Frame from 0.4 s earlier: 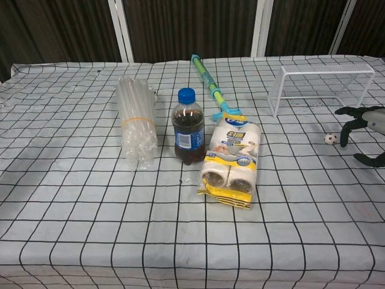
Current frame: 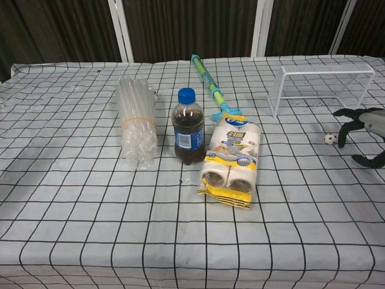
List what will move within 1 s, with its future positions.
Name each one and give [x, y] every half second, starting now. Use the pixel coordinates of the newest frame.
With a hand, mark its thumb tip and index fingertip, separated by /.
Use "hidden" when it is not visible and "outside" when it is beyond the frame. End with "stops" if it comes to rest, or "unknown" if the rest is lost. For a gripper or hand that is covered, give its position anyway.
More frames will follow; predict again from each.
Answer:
small black and white soccer ball: [330, 139] [299, 116] [275, 98]
five-fingered robot hand: [353, 157]/[341, 146] [346, 145]/[327, 109] outside

